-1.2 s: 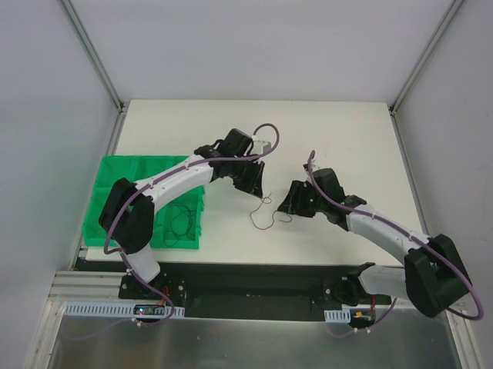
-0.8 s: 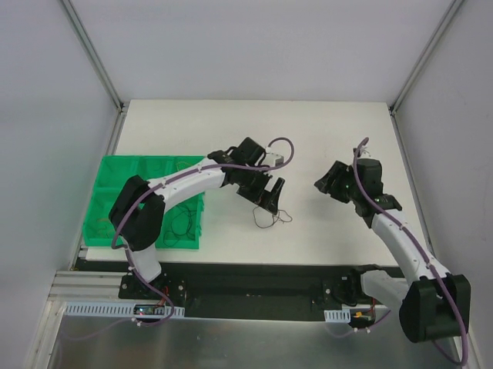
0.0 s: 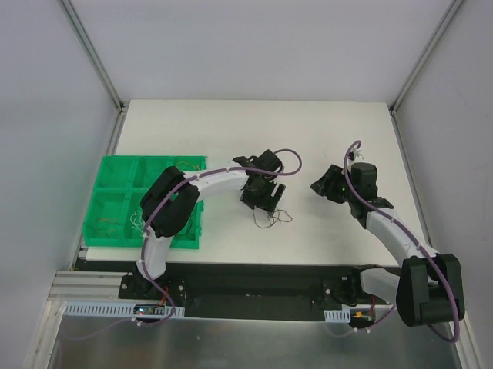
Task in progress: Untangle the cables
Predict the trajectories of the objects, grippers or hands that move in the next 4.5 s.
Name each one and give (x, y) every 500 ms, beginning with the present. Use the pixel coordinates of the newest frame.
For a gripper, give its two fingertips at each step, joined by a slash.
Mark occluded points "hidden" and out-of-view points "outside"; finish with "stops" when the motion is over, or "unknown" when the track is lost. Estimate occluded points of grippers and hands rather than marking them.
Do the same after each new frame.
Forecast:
thin dark cable: (272, 218) (235, 172) (166, 146) (128, 152) (118, 155) (113, 165) (116, 179) hidden (116, 179) (116, 179)
robot's left gripper: (256, 209)/(272, 216) (254, 192)/(255, 192) (135, 128)/(135, 128) (110, 153)/(111, 153) (92, 145)/(92, 145) (104, 159)/(106, 157) (116, 168)/(131, 148) (215, 164)/(236, 170) (207, 149)/(229, 168) (211, 146)/(235, 165)
robot's right gripper: (312, 186)/(322, 190) (312, 183)/(322, 187) (309, 187)/(318, 191) (308, 186)/(318, 190) (306, 190)/(314, 194) (305, 189)/(314, 193) (306, 189)/(314, 193) (317, 185)/(329, 188) (345, 175)/(370, 181) (345, 157)/(372, 166)

